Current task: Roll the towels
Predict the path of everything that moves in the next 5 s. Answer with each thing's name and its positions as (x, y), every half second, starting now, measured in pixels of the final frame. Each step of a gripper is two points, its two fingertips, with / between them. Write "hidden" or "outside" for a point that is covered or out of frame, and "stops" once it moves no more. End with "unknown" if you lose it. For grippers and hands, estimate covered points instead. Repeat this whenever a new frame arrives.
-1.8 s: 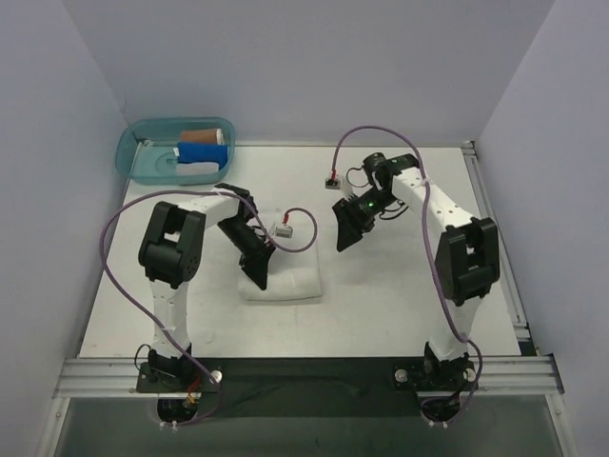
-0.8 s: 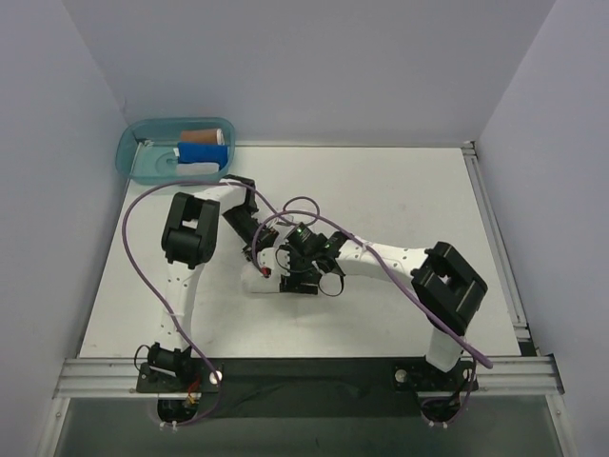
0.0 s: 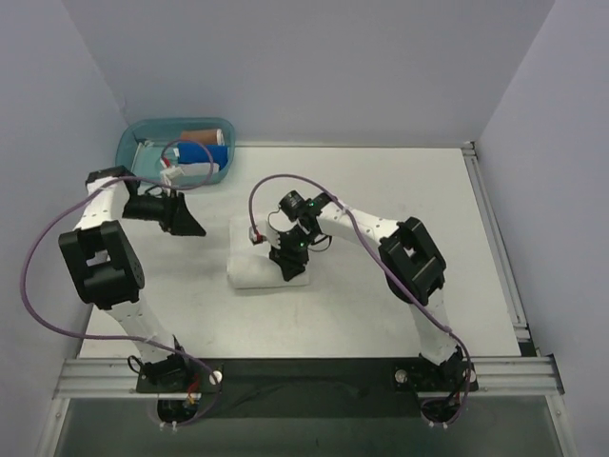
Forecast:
white towel: (268, 254) (266, 267) (272, 282) (278, 283) (279, 279) (278, 275) (274, 275) (266, 272) (263, 273) (269, 282) (274, 284)
robot's left gripper: (200, 228)/(207, 233) (220, 265)/(227, 294) (256, 277)/(252, 307) (261, 287)/(258, 299) (260, 283)/(259, 291) (261, 280)/(260, 285) (259, 281)/(259, 284) (231, 259)/(234, 265) (217, 254)/(224, 279) (255, 261)/(253, 295) (264, 275)/(263, 285)
robot's right gripper: (286, 280)/(286, 274) (282, 293)/(283, 290) (287, 305)/(289, 305) (295, 292)/(300, 293) (333, 253)/(343, 242) (312, 290)/(318, 264) (298, 284)/(298, 280) (286, 280)/(286, 278) (285, 283)/(285, 282) (291, 288)/(292, 288) (298, 283)/(301, 284)

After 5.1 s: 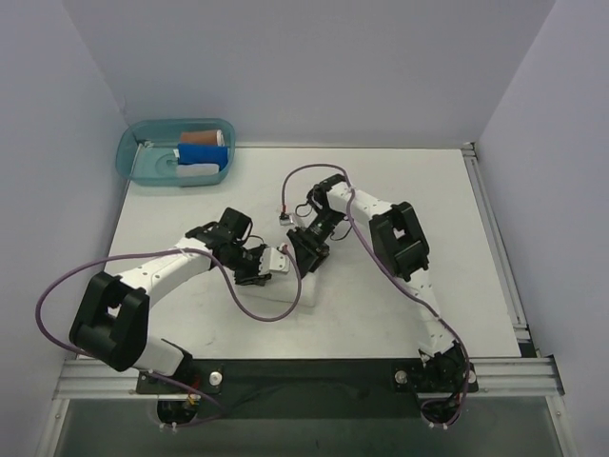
white towel: (276, 285) (279, 276) (280, 273) (279, 272) (278, 270) (278, 267) (279, 272) (280, 272) (281, 271) (286, 258) (268, 250)
robot's left gripper: (265, 275)/(264, 285) (268, 269)/(268, 276) (269, 270)/(270, 272) (269, 270)/(270, 270) (268, 268)/(269, 268) (263, 268)/(266, 264) (233, 237)/(242, 250) (263, 251)/(266, 282) (271, 257)/(271, 286) (278, 248)/(278, 268) (255, 243)/(261, 257)
robot's right gripper: (301, 277)/(306, 276) (332, 247)/(343, 237) (315, 276)/(327, 257) (308, 277)/(321, 258) (305, 276)/(316, 263) (305, 268)/(306, 266) (307, 271)/(309, 271) (306, 270)/(308, 270) (307, 266)/(309, 266) (311, 253)/(313, 253) (321, 235)/(333, 240)

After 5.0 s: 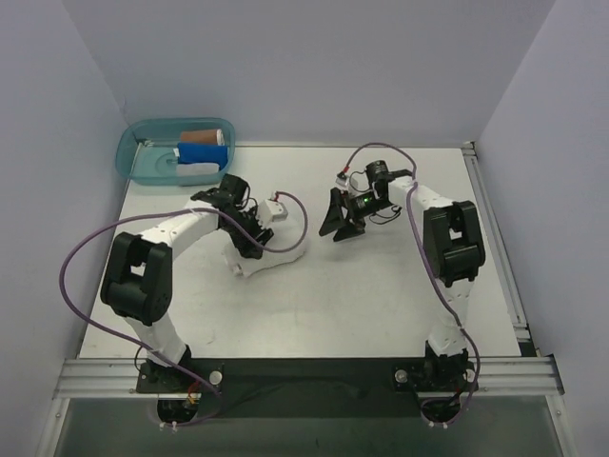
white towel: (267, 250) (220, 180) (157, 123) (155, 140) (157, 149) stops
robot's left gripper: (254, 243)/(261, 257) (208, 185)/(220, 190) (144, 127)/(159, 127) (144, 150)/(159, 150) (147, 161)/(163, 161) (149, 162)/(164, 160) (149, 164)/(165, 162) (145, 163)/(168, 161) (141, 145)/(164, 143) (135, 123)/(154, 122) (146, 141)/(164, 141)
robot's right gripper: (321, 235)/(333, 240) (334, 234)/(349, 241) (336, 239)/(350, 245) (336, 243)/(350, 248) (336, 243)/(350, 249) (336, 245)/(351, 251) (336, 247)/(351, 253) (336, 247)/(351, 254) stops

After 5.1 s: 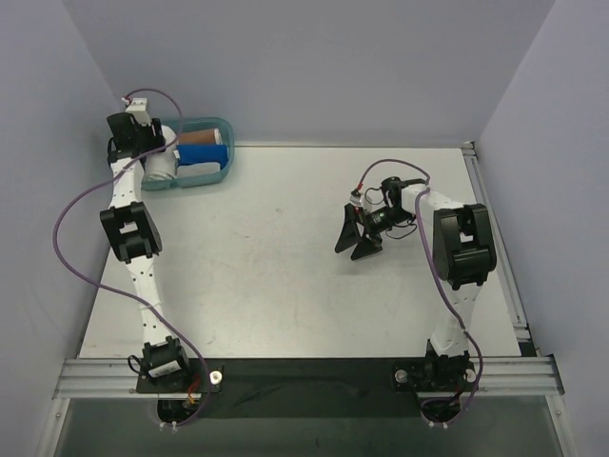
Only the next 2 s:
robot's left gripper: (146, 141)/(164, 141) (135, 128)/(160, 127) (118, 111)/(152, 113) (167, 204)/(197, 210) unknown
robot's right gripper: (337, 251)/(351, 259) (339, 248)/(354, 254) (363, 225)/(381, 227) (384, 256)/(410, 254) unknown

